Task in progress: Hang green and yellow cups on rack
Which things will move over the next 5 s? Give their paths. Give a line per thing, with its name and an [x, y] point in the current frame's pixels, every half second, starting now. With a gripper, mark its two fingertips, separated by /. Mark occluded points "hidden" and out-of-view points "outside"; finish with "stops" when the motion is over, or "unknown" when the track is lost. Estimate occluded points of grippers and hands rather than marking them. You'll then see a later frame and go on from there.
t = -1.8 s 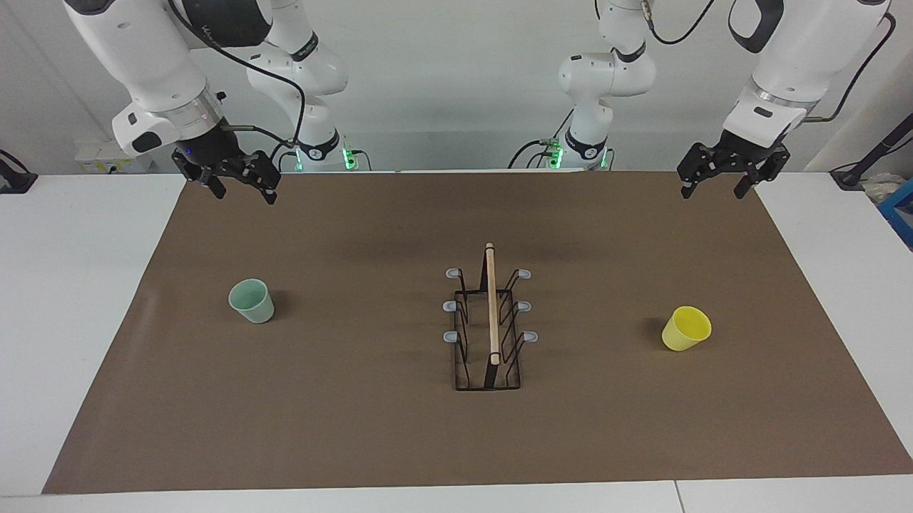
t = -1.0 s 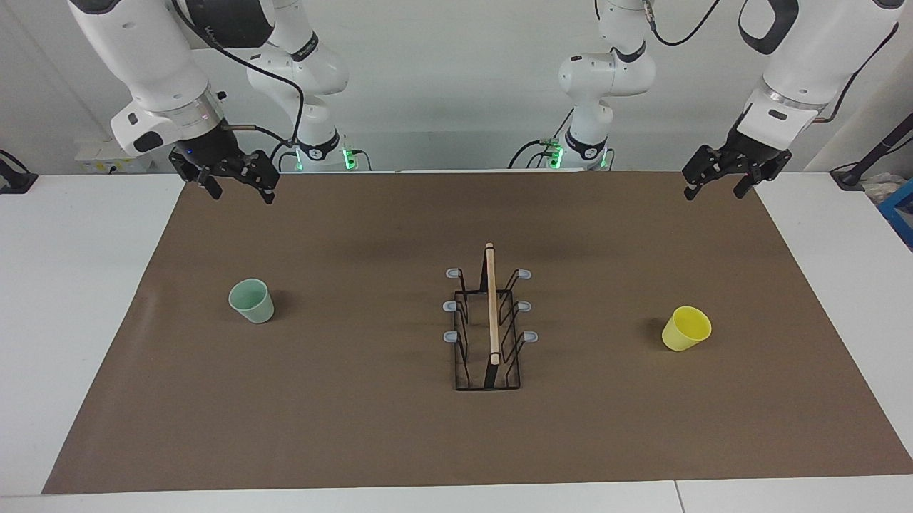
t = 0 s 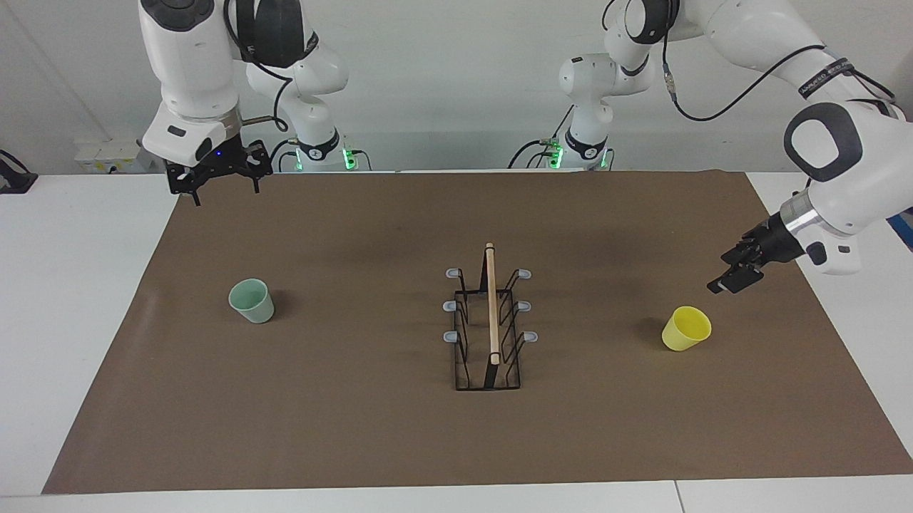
yellow cup: [686, 328] [686, 328] [686, 328] [686, 328] [686, 328] [682, 330] [677, 331] [667, 323] [640, 287] [600, 284] [574, 282]
robot's left gripper: [714, 286]/[727, 260] [728, 341]/[722, 303] [748, 356]/[727, 318] [724, 350]/[700, 313] [705, 349]/[679, 313] [695, 353]/[669, 317] [680, 354]/[661, 327] [675, 345]/[659, 318] [646, 307]/[643, 281] [582, 293]/[598, 271] [559, 296]/[583, 278]
robot's right gripper: [200, 201]/[254, 190] [205, 230]/[246, 207] [224, 257]/[251, 228] [245, 286]/[260, 253] [268, 300]/[274, 267] [276, 308]/[278, 276] [271, 313]/[272, 283] [262, 319]/[260, 289] [252, 324]/[249, 294] [245, 322]/[243, 301] [247, 322]/[245, 301]

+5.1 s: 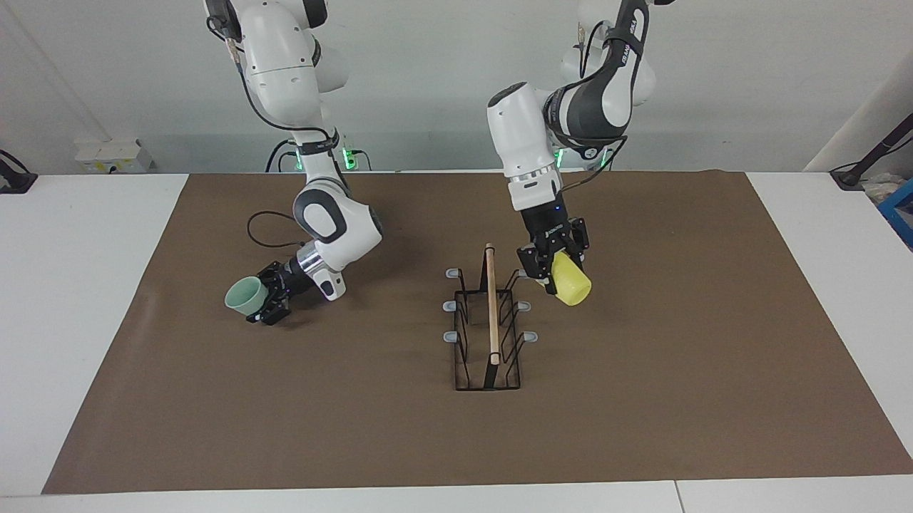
green cup: [247, 296] [247, 289] [284, 272] [322, 259] [359, 245] [358, 238] [330, 222] [309, 208] [326, 213] [375, 230] [429, 237]
yellow cup: [569, 281] [541, 269] [543, 268] [542, 270] [522, 281] stops
robot's left gripper: [555, 293]/[579, 276] [529, 284]/[555, 270] [530, 281]/[556, 268] [532, 286]/[558, 272] [517, 282]/[548, 268] [518, 271]/[553, 254] [571, 277]/[612, 257] [625, 275]/[670, 264] [673, 251]/[720, 248] [694, 214]/[743, 213] [680, 196]/[729, 196]
robot's right gripper: [248, 322]/[246, 301] [246, 315]/[252, 295] [275, 291]/[290, 274] [317, 281]/[335, 263] [357, 269]/[372, 248] [360, 264]/[372, 240] [337, 243]/[347, 216] [321, 227]/[332, 201] [336, 229]/[348, 202] [386, 246]/[399, 218] [437, 251]/[451, 224]

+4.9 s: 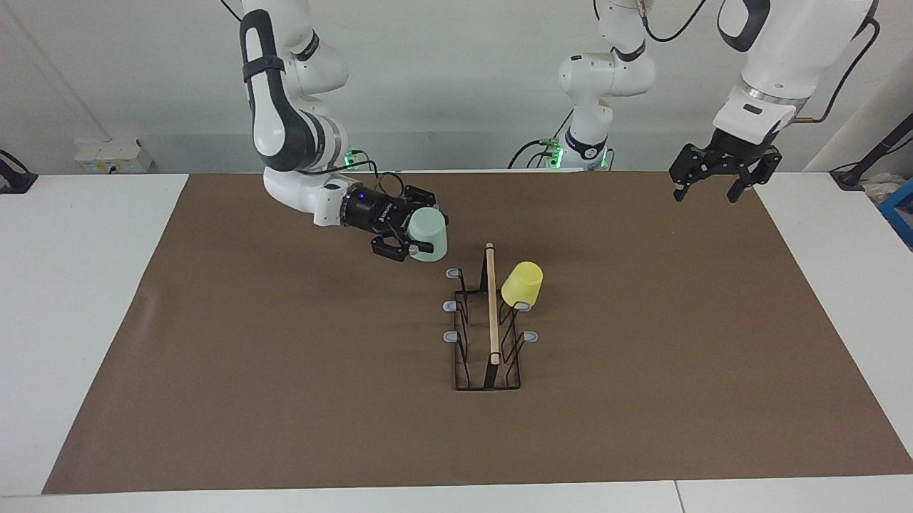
green cup: [427, 234] [445, 256] [455, 268] [455, 274] [459, 274] [457, 279] stops
robot's right gripper: [436, 249]/[450, 222] [452, 268]/[467, 243] [465, 280]/[479, 255] [464, 289]/[476, 266] [468, 287]/[481, 263] [460, 291]/[480, 257] [459, 292]/[479, 258] [459, 293]/[479, 259] [445, 296]/[466, 264] [430, 282]/[452, 251] [367, 284]/[386, 255]

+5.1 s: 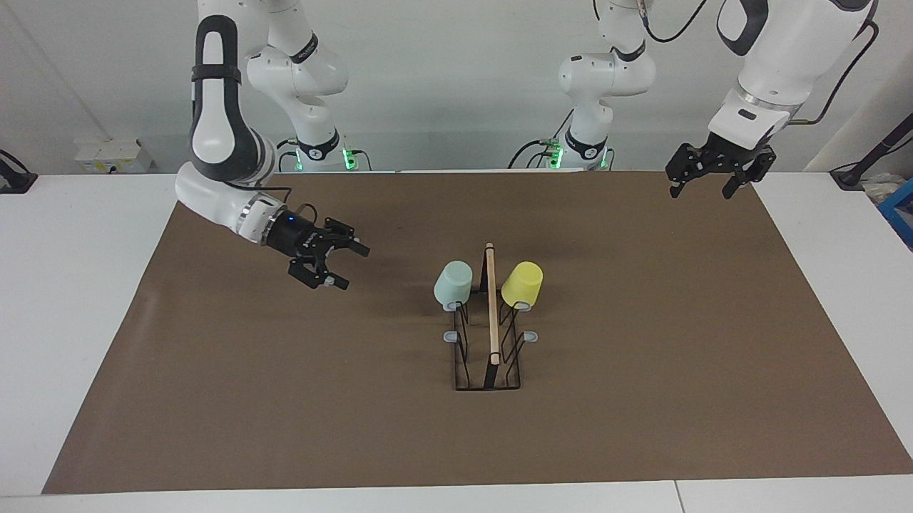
robot's right gripper: [349, 285]/[367, 255] [286, 275]/[302, 239] [242, 235]/[262, 196] [222, 226]/[253, 193] [235, 219]/[276, 196] [211, 220]/[256, 200] [195, 214]/[244, 199] [205, 207]/[254, 201] [208, 207]/[258, 202] [214, 209]/[264, 206] [220, 207]/[269, 206]

